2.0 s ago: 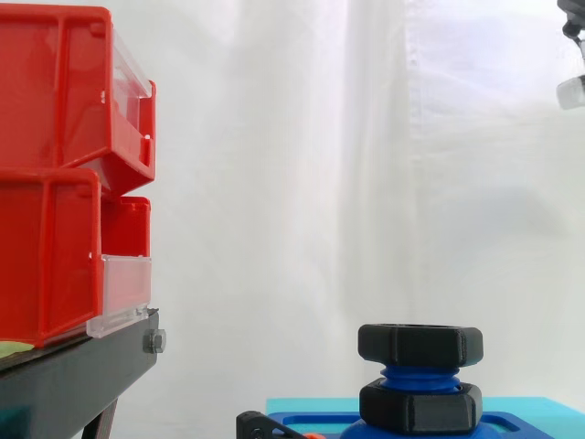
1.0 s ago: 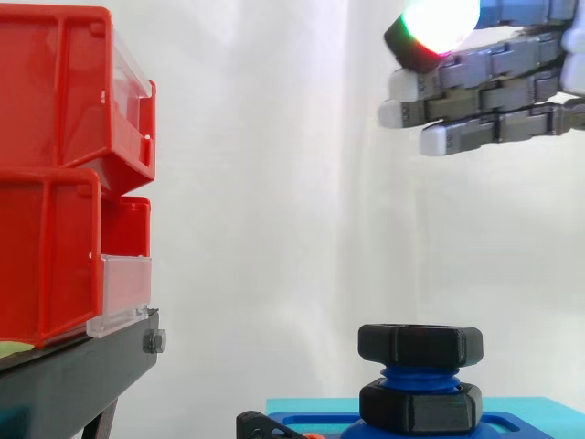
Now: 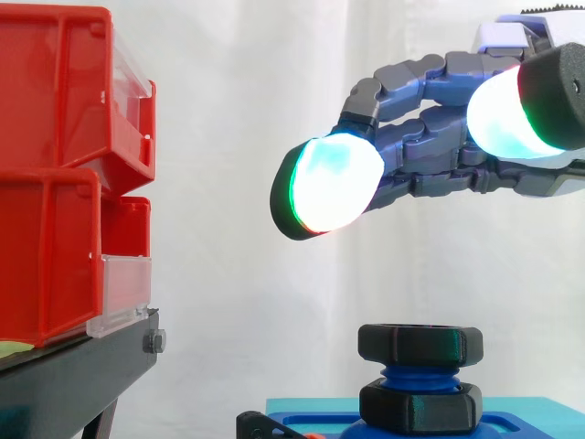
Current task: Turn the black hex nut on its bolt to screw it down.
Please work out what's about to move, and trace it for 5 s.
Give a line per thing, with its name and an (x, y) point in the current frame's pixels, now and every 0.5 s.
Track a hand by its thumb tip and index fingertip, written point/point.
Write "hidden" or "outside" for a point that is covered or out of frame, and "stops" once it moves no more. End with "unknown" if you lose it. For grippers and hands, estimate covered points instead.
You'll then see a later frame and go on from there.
robot hand with glowing fingertips: (477, 114)/(318, 210) (471, 196)/(318, 276) (465, 278)/(317, 342) (465, 300)/(331, 354) (467, 302)/(331, 359) (463, 316)/(329, 361) (466, 270)/(322, 345) (469, 224)/(315, 330) (472, 178)/(308, 314) (488, 205)/(317, 339) (504, 232)/(326, 364)

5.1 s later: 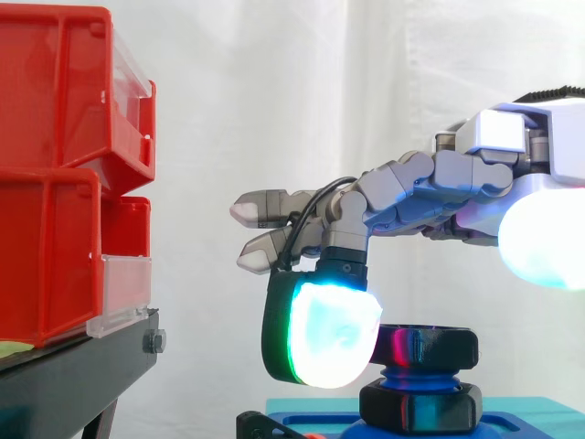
robot hand with glowing fingertips: (507, 238)/(327, 370) (499, 233)/(339, 341) (492, 233)/(347, 317) (483, 171)/(332, 275) (468, 171)/(307, 290) (454, 236)/(289, 352) (466, 259)/(293, 376) (475, 252)/(302, 370) (480, 253)/(315, 365) (481, 257)/(329, 355) (478, 253)/(339, 336)

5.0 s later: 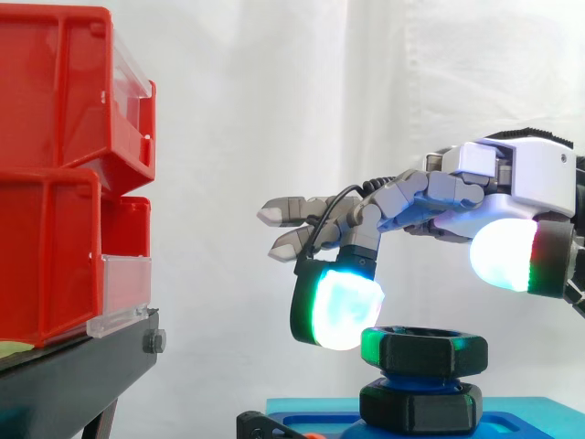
robot hand with glowing fingertips: (478, 253)/(339, 336) (486, 221)/(338, 307) (476, 220)/(310, 314) (491, 267)/(314, 376) (509, 286)/(325, 402) (526, 280)/(336, 387) (547, 278)/(351, 372) (561, 276)/(358, 360) (561, 277)/(354, 353) (553, 259)/(364, 347) (544, 259)/(365, 350)

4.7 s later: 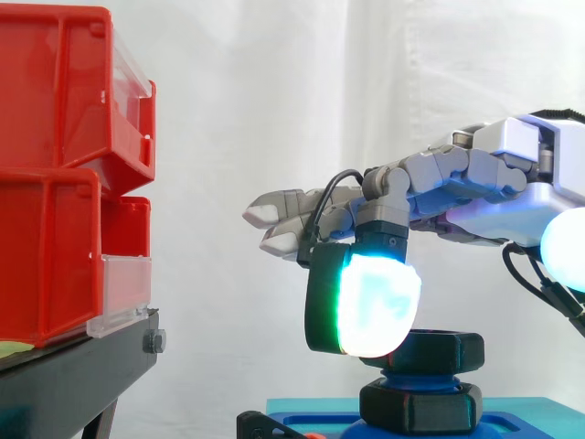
robot hand with glowing fingertips: (549, 247)/(372, 341) (541, 266)/(360, 356) (533, 280)/(352, 364) (528, 274)/(355, 345) (520, 279)/(345, 334) (518, 282)/(346, 330) (514, 270)/(355, 319) (505, 251)/(357, 304) (474, 214)/(323, 277) (455, 208)/(300, 279) (454, 246)/(295, 324)

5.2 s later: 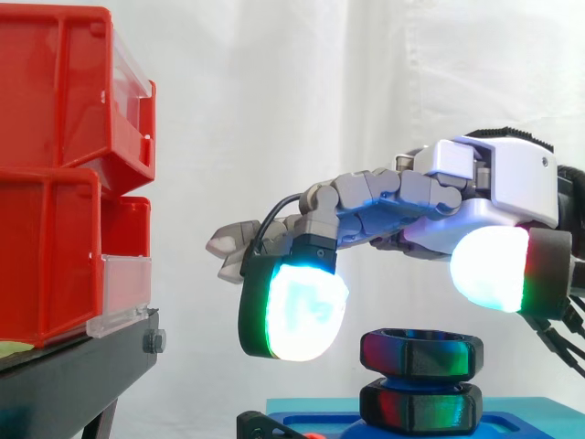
robot hand with glowing fingertips: (459, 265)/(298, 345) (460, 263)/(301, 346) (468, 279)/(305, 360) (469, 279)/(303, 361) (474, 283)/(306, 365) (484, 284)/(317, 360) (493, 286)/(327, 355) (497, 290)/(346, 354) (499, 237)/(338, 299) (496, 212)/(306, 285) (509, 249)/(297, 337)

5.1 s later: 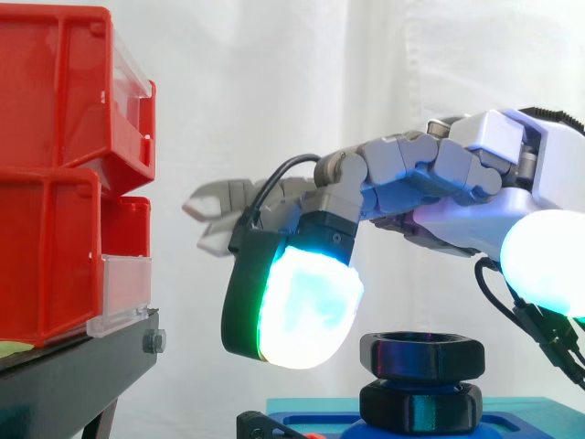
robot hand with glowing fingertips: (513, 260)/(296, 351) (526, 287)/(317, 372) (516, 298)/(319, 371) (514, 298)/(325, 363) (512, 299)/(330, 356) (508, 297)/(336, 347) (500, 286)/(346, 335) (493, 257)/(348, 305) (490, 198)/(340, 250) (478, 192)/(299, 257) (474, 233)/(272, 319)

